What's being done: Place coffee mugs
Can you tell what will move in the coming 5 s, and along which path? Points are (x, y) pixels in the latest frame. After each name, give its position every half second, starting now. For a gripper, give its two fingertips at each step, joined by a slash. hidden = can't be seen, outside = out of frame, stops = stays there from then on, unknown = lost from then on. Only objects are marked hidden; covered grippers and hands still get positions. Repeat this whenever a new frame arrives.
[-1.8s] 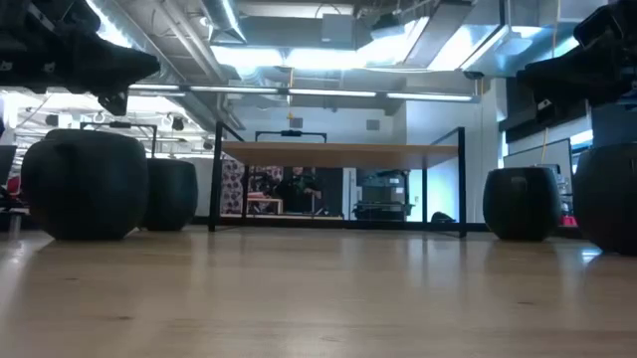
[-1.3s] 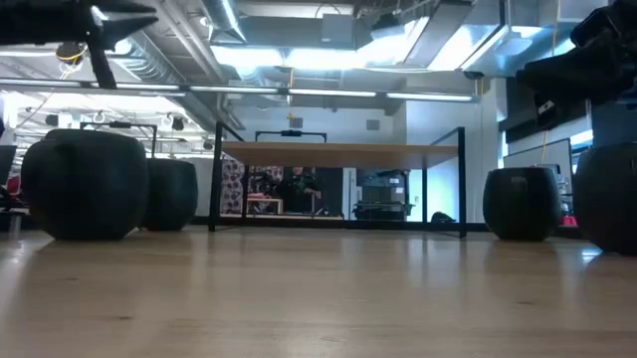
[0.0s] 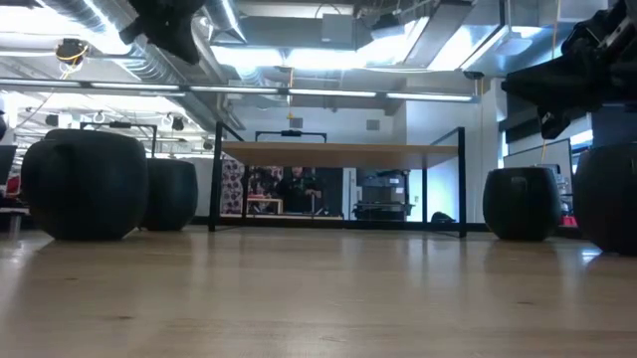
black coffee mug: (164, 195) (164, 195) (164, 195) (162, 194) (160, 193) (162, 162) (180, 114) (216, 111) (251, 107) (259, 109) (261, 112)
robot's left gripper: (196, 64)/(198, 64) (170, 102)/(179, 100) (157, 134)/(169, 132) (141, 158)/(154, 158) (136, 179)/(147, 179) (136, 170)/(137, 170) (172, 72)/(172, 72) (224, 63)/(224, 63) (242, 99)/(242, 99) (243, 106)/(244, 106) (243, 109)/(243, 109)

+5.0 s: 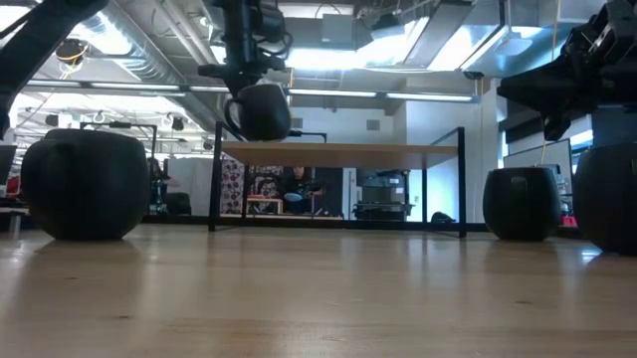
robot's left gripper: (243, 109)/(243, 109) (243, 112)/(244, 112) (245, 113)/(246, 113) (245, 113)/(246, 113) (245, 113)/(251, 113) (245, 105)/(251, 105) (249, 62)/(254, 60) (239, 76)/(244, 74) (227, 109)/(233, 108) (235, 115)/(240, 113) (244, 110)/(250, 108)

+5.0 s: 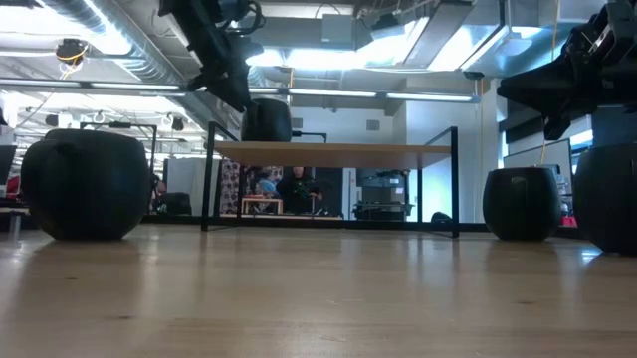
robot's left gripper: (244, 110)/(250, 108) (247, 83)/(252, 81) (286, 76)/(290, 72) (278, 94)/(283, 92) (273, 97)/(279, 95) (281, 73)/(286, 70) (258, 46)/(261, 41) (202, 63)/(202, 57) (140, 79)/(136, 71) (95, 146)/(92, 140) (106, 173)/(104, 169)
robot's right gripper: (499, 89)/(498, 93) (499, 89)/(498, 93) (498, 90)/(497, 94) (498, 90)/(497, 94) (498, 90)/(497, 94) (498, 89)/(497, 94) (499, 68)/(497, 73) (439, 49)/(439, 54) (342, 24)/(343, 30) (318, 44)/(328, 63) (320, 50)/(333, 76)

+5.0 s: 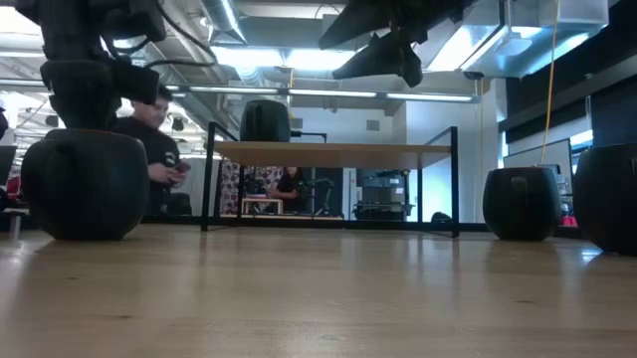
black coffee mug: (86, 185) (138, 165) (191, 144) (232, 166) (239, 178) (241, 187) stops
robot's left gripper: (106, 173)/(104, 169) (133, 172)/(133, 172) (193, 157)/(193, 156) (230, 174)/(230, 174) (235, 179)/(236, 178) (235, 173)/(237, 172) (236, 115)/(236, 110) (186, 55)/(184, 48) (154, 85)/(153, 78) stops
robot's right gripper: (320, 50)/(333, 76) (317, 69)/(330, 91) (320, 76)/(333, 97) (339, 103)/(353, 120) (343, 108)/(357, 124) (341, 105)/(355, 122) (323, 77)/(338, 100) (296, 63)/(314, 84) (295, 114)/(319, 127) (280, 134)/(307, 148) (265, 163)/(294, 175)

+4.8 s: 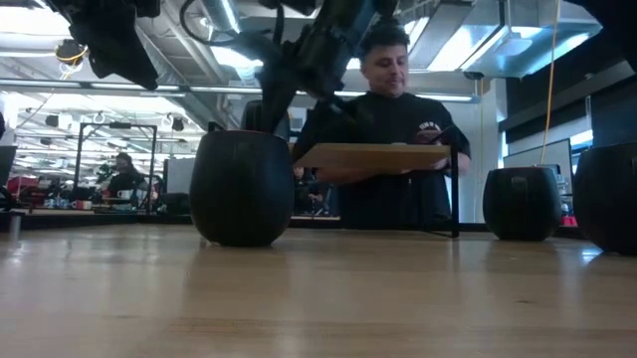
black coffee mug: (242, 188) (251, 184) (260, 170) (290, 149) (308, 154) (309, 177) (308, 191) stops
robot's right gripper: (263, 146)/(291, 160) (270, 175)/(290, 183) (285, 188)/(287, 188) (311, 132)/(312, 132) (338, 177)/(338, 177) (333, 189)/(337, 189) (320, 165)/(341, 168) (327, 73)/(347, 86) (375, 87)/(395, 97) (372, 99)/(391, 125) (332, 141)/(358, 158)

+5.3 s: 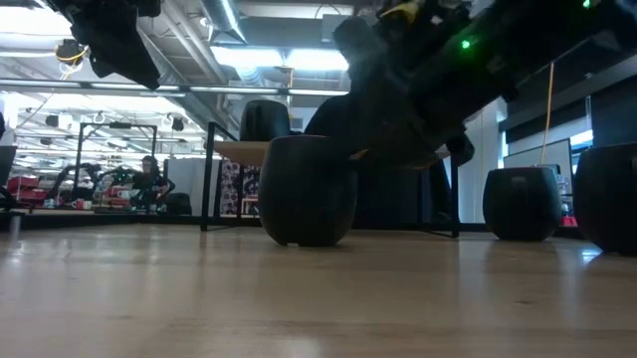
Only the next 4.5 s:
black coffee mug: (308, 191) (305, 191) (288, 166) (284, 115) (308, 98) (323, 111) (322, 118) (319, 121) stops
robot's left gripper: (158, 86)/(158, 79) (158, 86)/(158, 79) (148, 79)/(147, 71) (128, 20)/(123, 8) (125, 8)/outside (131, 13)/(127, 3) (136, 15)/(132, 6) stops
robot's right gripper: (321, 158)/(351, 171) (332, 182)/(339, 184) (314, 166)/(321, 168) (285, 77)/(292, 80) (314, 66)/(320, 68) (321, 98)/(326, 99) (317, 108)/(322, 110) (311, 111)/(315, 113) (306, 116)/(312, 117) (305, 116)/(313, 119)

